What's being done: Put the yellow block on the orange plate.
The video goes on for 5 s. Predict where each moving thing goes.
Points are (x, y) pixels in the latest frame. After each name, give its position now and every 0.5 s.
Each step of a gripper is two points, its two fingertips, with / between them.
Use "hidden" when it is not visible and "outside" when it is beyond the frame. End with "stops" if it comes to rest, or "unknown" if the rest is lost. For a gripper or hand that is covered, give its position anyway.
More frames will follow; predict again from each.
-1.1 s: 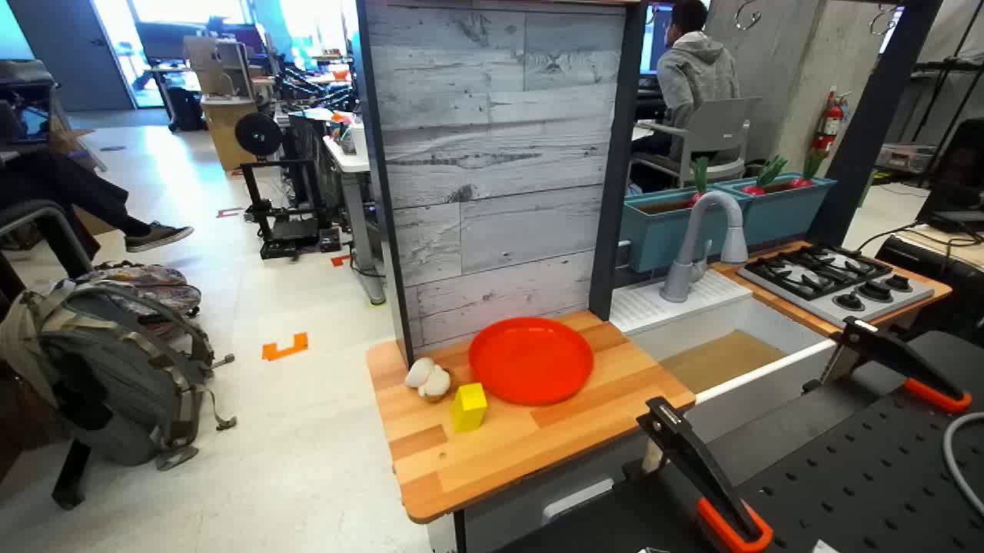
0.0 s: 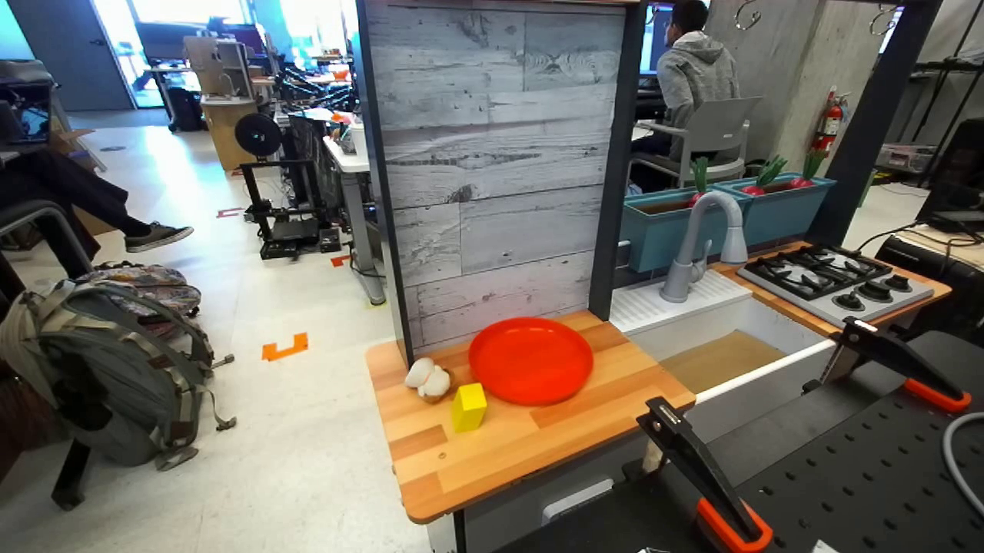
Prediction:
yellow block: (469, 407) (469, 407) (469, 407) (469, 407) (469, 407) (469, 407) (463, 405) (466, 388) (502, 350) (531, 323) (531, 343)
gripper: outside (567, 52)/(465, 39) (527, 212)/(443, 214) (516, 338)/(440, 343) (512, 386)/(442, 393) (496, 410)/(446, 417) (479, 404)/(456, 408) (467, 388)/(445, 394) (515, 335)/(494, 336) (544, 326)/(524, 325) (544, 354)/(524, 353)

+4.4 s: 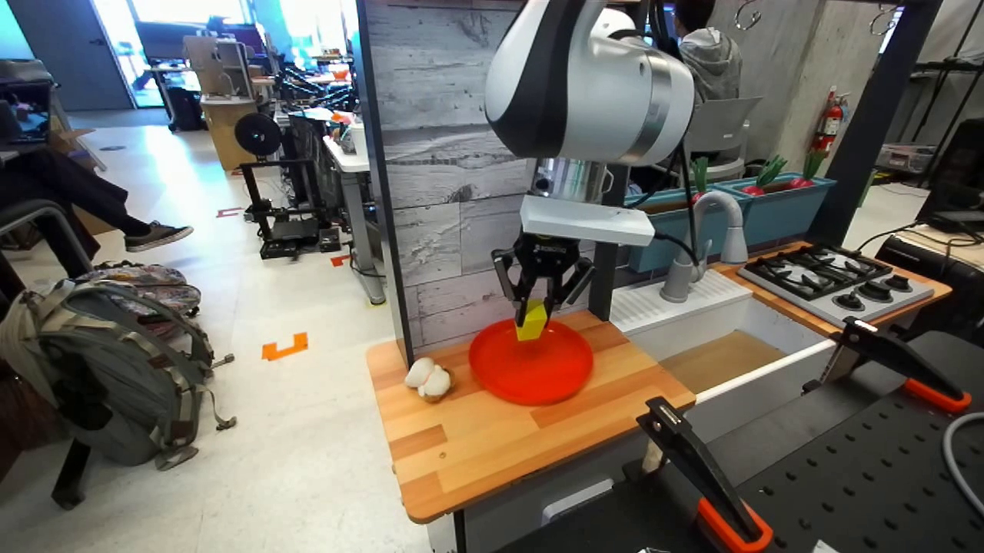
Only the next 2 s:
yellow block: (530, 320) (531, 339) (532, 356) stops
gripper: (542, 324)/(522, 323) (545, 348)/(524, 348) (543, 360)/(522, 359) (550, 345)/(500, 343) (530, 306)/(470, 304)

